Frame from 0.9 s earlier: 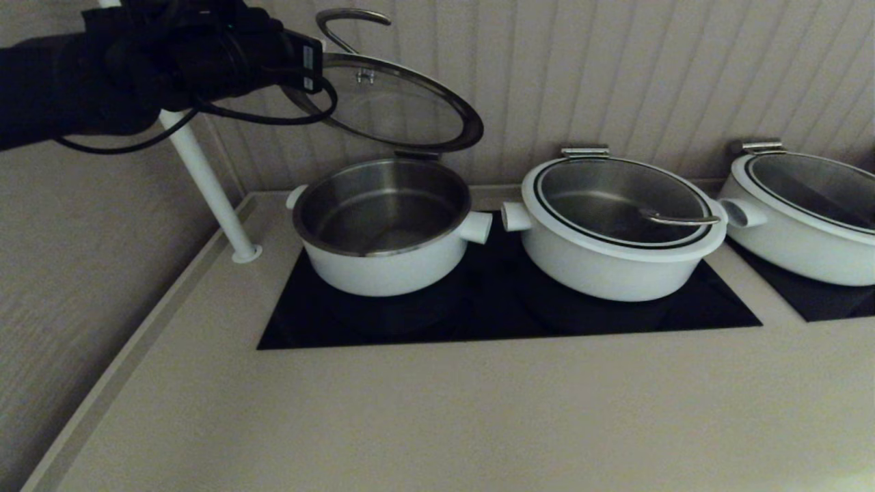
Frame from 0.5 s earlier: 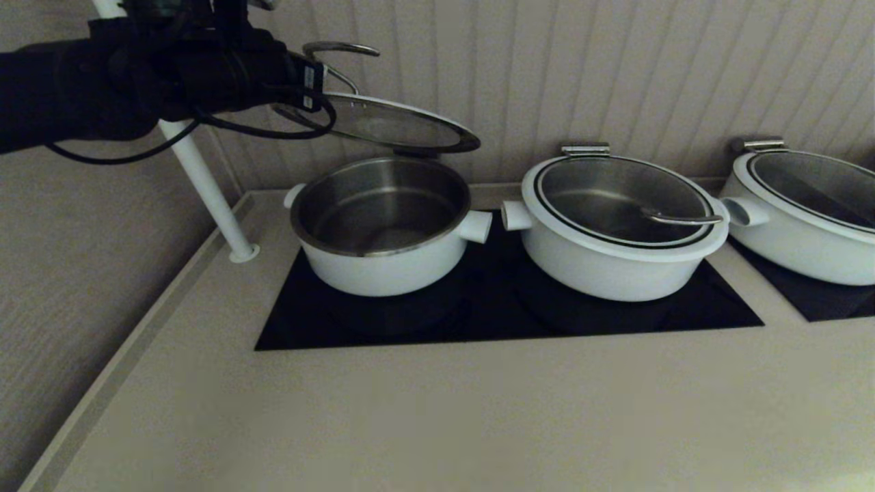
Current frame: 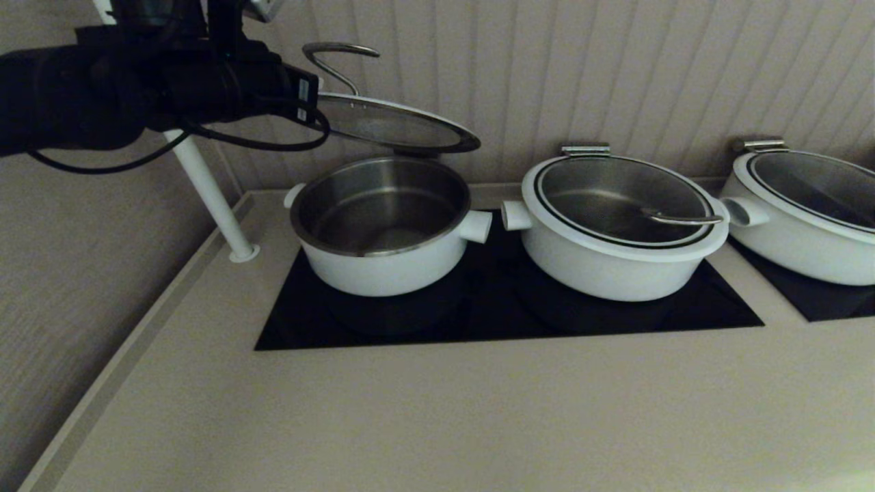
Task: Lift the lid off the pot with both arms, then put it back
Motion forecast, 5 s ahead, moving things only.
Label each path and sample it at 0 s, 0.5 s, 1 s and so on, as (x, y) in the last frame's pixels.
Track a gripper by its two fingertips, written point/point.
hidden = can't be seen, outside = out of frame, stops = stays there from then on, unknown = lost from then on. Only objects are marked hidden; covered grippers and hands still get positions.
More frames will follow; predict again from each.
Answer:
glass pot lid with white rim and metal handle: (377, 122) (377, 136) (377, 149) (377, 156) (377, 163) (378, 171) (378, 179) (379, 187) (379, 192) (380, 198) (381, 203)
robot's left gripper: (320, 78)/(322, 79) (318, 107)/(320, 108) (318, 133)/(321, 134) (320, 145)/(322, 146) (322, 156)/(324, 157) (322, 176)/(324, 177) (318, 189)/(320, 190) (315, 202)/(317, 203) (319, 214)/(321, 215) (321, 223)/(323, 224) (316, 239)/(318, 239)

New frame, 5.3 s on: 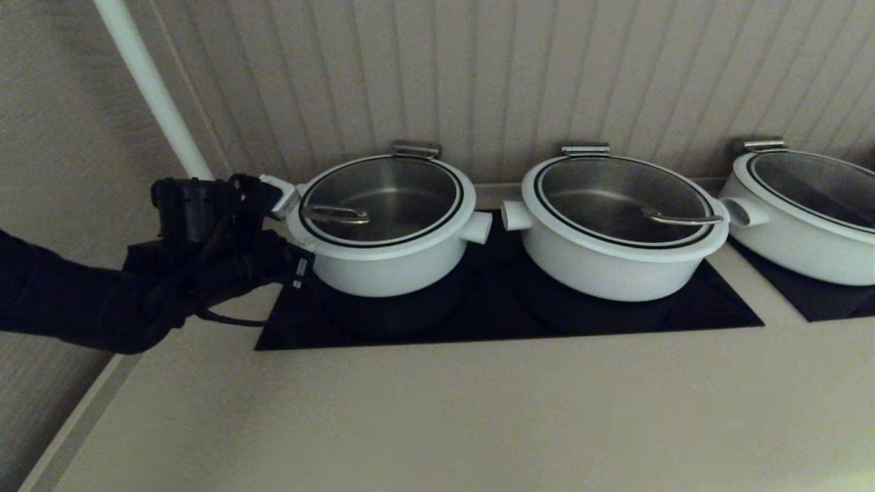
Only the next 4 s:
robot's left gripper: (314, 243)/(316, 244) (310, 251)/(312, 251) (300, 250)/(301, 250) (273, 244)/(275, 245) (206, 269)/(209, 269) (126, 364)/(129, 364) (68, 452)/(72, 453) outside outside

